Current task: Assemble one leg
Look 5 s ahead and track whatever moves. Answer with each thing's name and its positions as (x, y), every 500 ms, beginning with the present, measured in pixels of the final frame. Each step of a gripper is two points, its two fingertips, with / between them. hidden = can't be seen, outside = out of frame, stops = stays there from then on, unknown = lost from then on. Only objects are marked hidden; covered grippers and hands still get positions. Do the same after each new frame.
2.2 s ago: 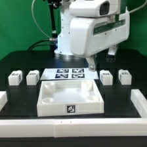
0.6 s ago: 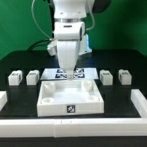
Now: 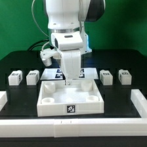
white square tabletop: (70, 98) (76, 99) (81, 100) (105, 107) (107, 107) stops
gripper: (68, 85)/(65, 81) (66, 83)/(66, 83) (72, 84)/(71, 84) (97, 90)/(97, 89) (98, 92)/(97, 88) (99, 95)/(96, 85) (98, 91)/(99, 81) (110, 74)/(122, 67) (112, 75)/(132, 71) (124, 72)/(145, 70) (120, 73)/(141, 71)

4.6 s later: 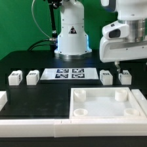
white table leg with tags: (125, 77) (125, 77) (125, 77) (127, 77) (127, 76) (126, 69) (125, 61) (124, 61) (123, 58) (126, 63) (131, 74)
gripper: (123, 73)/(144, 70) (119, 72)/(139, 70) (120, 76)/(140, 75) (121, 78)/(136, 77) (124, 78)/(133, 77) (121, 69)/(130, 68) (124, 63)/(133, 62) (122, 50)/(133, 48) (121, 53)/(133, 51) (121, 53)/(135, 51) (126, 64)/(140, 63)

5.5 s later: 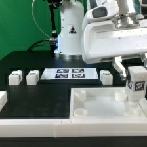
white table leg with tags: (136, 85) (135, 89) (134, 93) (133, 97) (133, 97) (133, 97) (133, 97) (133, 97) (133, 97) (133, 97) (136, 97)
gripper: (130, 79)/(143, 77) (127, 85)/(140, 83) (127, 89)/(140, 87) (119, 90)/outside (119, 90)/(146, 86) (124, 89)/outside (119, 97)/outside (128, 94)/(141, 93) (129, 92)/(141, 95) (137, 92)/(145, 97) (140, 93)/outside

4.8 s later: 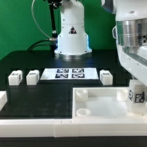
gripper: (142, 93)/outside (123, 90)/(146, 96) (123, 93)/outside (131, 94)/(146, 95) (134, 94)/(140, 98) (133, 93)/(143, 97) (124, 94)/outside (121, 97)/outside (128, 96)/(143, 97) (128, 95)/(134, 99) (131, 92)/(137, 101)

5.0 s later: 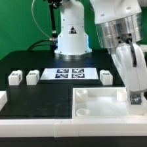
gripper: (131, 92)/(137, 101) (124, 96)/outside (120, 97)/outside (127, 97)/(141, 98) (133, 95)/(136, 100) (132, 93)/(144, 103) (126, 95)/outside (124, 97)/outside (130, 96)/(144, 97) (134, 95)/(139, 100) (136, 94)/(136, 100)

